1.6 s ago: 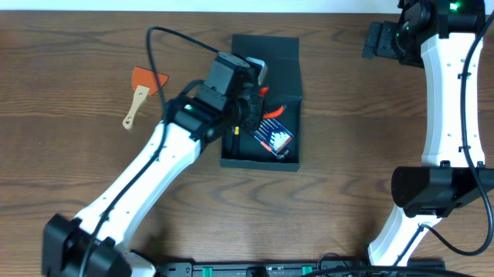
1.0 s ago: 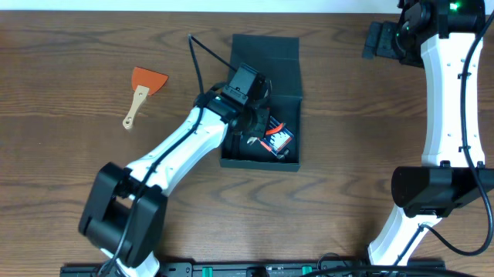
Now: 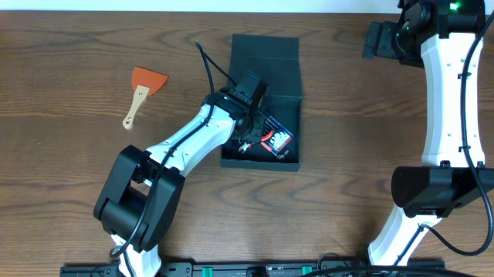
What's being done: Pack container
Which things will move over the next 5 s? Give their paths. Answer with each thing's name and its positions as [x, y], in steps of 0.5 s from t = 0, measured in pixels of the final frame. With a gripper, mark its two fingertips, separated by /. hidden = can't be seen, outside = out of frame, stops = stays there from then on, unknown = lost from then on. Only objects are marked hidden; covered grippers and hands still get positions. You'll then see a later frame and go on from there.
robot's left gripper: [249, 133]/[250, 133] [247, 132]/[252, 133] [249, 120]/[256, 121] [176, 92]/[197, 92] [107, 91]/[144, 92] [108, 95]/[146, 104] [120, 112]/[154, 121] [124, 117]/[156, 124] [119, 119]/[151, 123] [118, 114]/[149, 118] [124, 107]/[153, 114]

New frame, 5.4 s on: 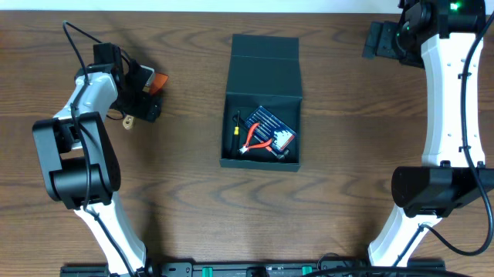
orange scraper with wooden handle: [144, 95] [145, 95] [145, 95] [146, 96] [146, 96] [146, 96] [146, 96] [146, 95] [146, 95] [143, 88] [137, 68]
robot's left gripper: [129, 105]/[159, 114] [132, 107]/[153, 113] [136, 108]/[150, 113] [137, 111]/[150, 114] [137, 113]/[148, 114] [137, 114]/[146, 115] [138, 115]/[144, 115] [139, 113]/[142, 114] [139, 114]/[142, 114] [139, 112]/[141, 112] [131, 96]/[133, 96]

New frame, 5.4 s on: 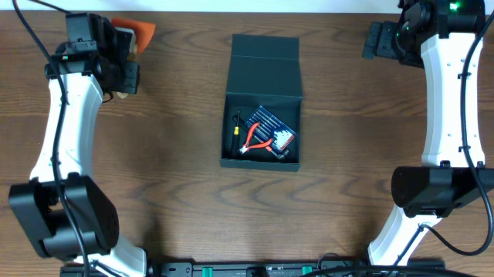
orange scraper with wooden handle: [132, 52] [179, 48] [233, 67] [263, 87] [269, 101] [268, 111] [267, 122] [265, 130] stops
robot's left gripper: [128, 76]/[130, 77] [173, 73]/[175, 74] [222, 93]/[224, 95] [244, 111]/[246, 113] [248, 122]/[250, 124] [249, 130]/[250, 132] [246, 140]/[248, 142] [246, 142]/[248, 144] [246, 144]/[248, 146] [244, 141]/[249, 147] [247, 134]/[253, 140]

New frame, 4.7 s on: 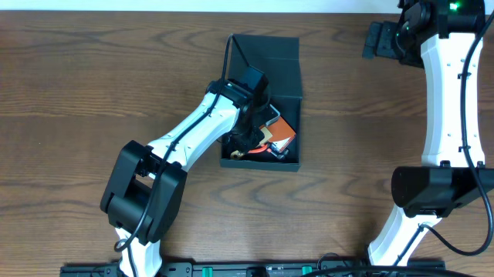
robot's left gripper: [244, 141]/[249, 147] [254, 109]/[261, 115] [178, 40]/[218, 43] [164, 23]/[183, 21] [192, 33]/[193, 33] [201, 57]/[201, 57] [200, 56]/[200, 56] [202, 49]/[202, 49] [210, 59]/[210, 59] [215, 61]/[215, 61] [215, 61]/[215, 61]
robot's right gripper: [371, 50]/[415, 59] [371, 50]/[415, 59] [371, 45]/[414, 54] [365, 36]/[382, 40] [354, 33]/[354, 33] [330, 40]/[330, 40] [317, 57]/[317, 57] [329, 85]/[329, 85] [322, 93]/[322, 93] [317, 96]/[317, 96] [317, 89]/[317, 89]

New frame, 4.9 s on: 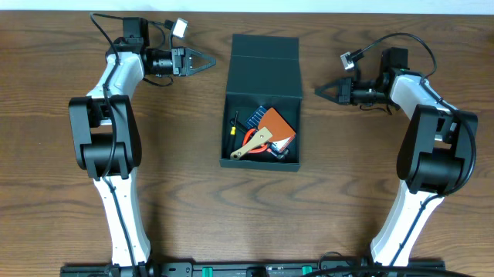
robot's left gripper: [215, 61]/[215, 61] [215, 61]/[215, 61] [215, 62]/[215, 62] [213, 66]/[214, 66] [226, 84]/[226, 84] [230, 85]/[230, 85] [230, 85]/[230, 85] [230, 84]/[230, 84] [230, 81]/[230, 81] [226, 77]/[226, 77] [225, 74]/[225, 74]
robot's right gripper: [317, 91]/[317, 91] [316, 85]/[316, 85] [307, 92]/[307, 92] [303, 93]/[303, 93] [303, 93]/[303, 93] [304, 91]/[304, 91] [303, 89]/[303, 89] [298, 88]/[298, 88] [297, 84]/[297, 84] [295, 82]/[295, 82] [296, 70]/[296, 70]

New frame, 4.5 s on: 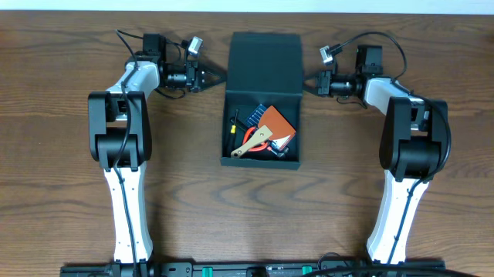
dark box with hinged lid: [262, 101] [261, 93] [261, 85] [259, 82] [259, 82] [259, 82] [259, 82] [259, 82] [260, 84] [258, 121] [258, 132]
robot's left gripper: [226, 77]/[226, 77] [225, 74]/[225, 74] [225, 72]/[225, 71] [220, 70]/[220, 68] [214, 64]/[214, 61] [212, 65]/[214, 62] [225, 67]/[227, 64] [226, 65]/[227, 62] [228, 54]/[229, 52] [254, 67]/[255, 65] [253, 69]/[255, 66]
robot's right gripper: [295, 82]/[295, 82] [296, 70]/[296, 70] [292, 67]/[292, 67] [289, 63]/[289, 63] stops

